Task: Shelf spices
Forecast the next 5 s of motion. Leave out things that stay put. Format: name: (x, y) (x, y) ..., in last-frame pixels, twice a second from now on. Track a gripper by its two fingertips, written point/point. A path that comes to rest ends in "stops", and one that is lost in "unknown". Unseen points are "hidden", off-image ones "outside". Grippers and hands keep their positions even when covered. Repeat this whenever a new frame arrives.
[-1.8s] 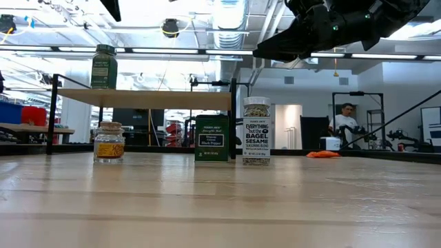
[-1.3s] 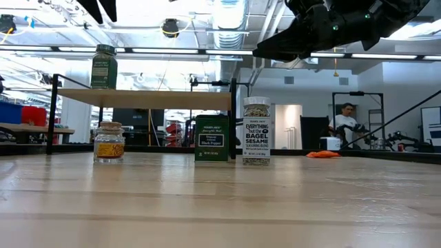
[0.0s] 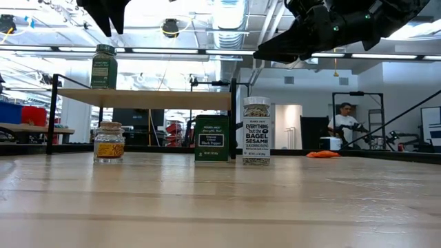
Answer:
robot's left gripper: (109, 37)/(119, 34) (108, 37)/(119, 35) (89, 50)/(99, 50) (98, 51)/(109, 49) (102, 51)/(113, 50) (107, 54)/(118, 53) (108, 57)/(117, 57) (107, 57)/(115, 57) (107, 57)/(115, 57) (106, 56)/(114, 56) (104, 50)/(112, 49)

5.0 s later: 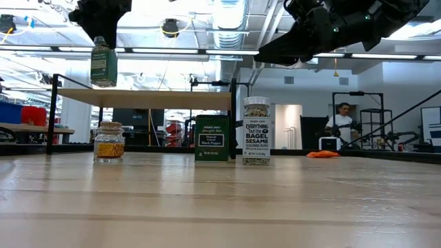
green oregano jar: (104, 62) (104, 55) (103, 48) (99, 48) (80, 75) (62, 101) (53, 126) stops
robot's left gripper: (104, 50)/(112, 49) (104, 50)/(112, 48) (103, 35)/(111, 29) (101, 31)/(111, 26) (93, 39)/(105, 37) (62, 80)/(73, 80) (54, 101)/(66, 102) (52, 104)/(67, 105) (69, 71)/(82, 69) outside outside
robot's right gripper: (259, 52)/(254, 59) (259, 54)/(254, 60) (257, 52)/(253, 56) (260, 54)/(255, 62) (267, 56)/(260, 67) (269, 55)/(263, 66) (270, 56)/(263, 68) (270, 56)/(263, 68) (270, 57)/(264, 68) (268, 8)/(257, 24) outside

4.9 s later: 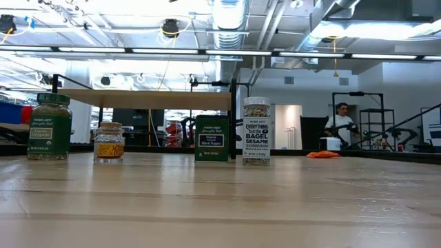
robot's left gripper: outside outside (120, 13)/outside (107, 17)/outside (111, 31)/(94, 10) (111, 55)/(94, 38) (116, 69)/(104, 60) stops
robot's right gripper: outside outside outside outside outside (383, 17)/(356, 35) (376, 53)/(352, 62) stops

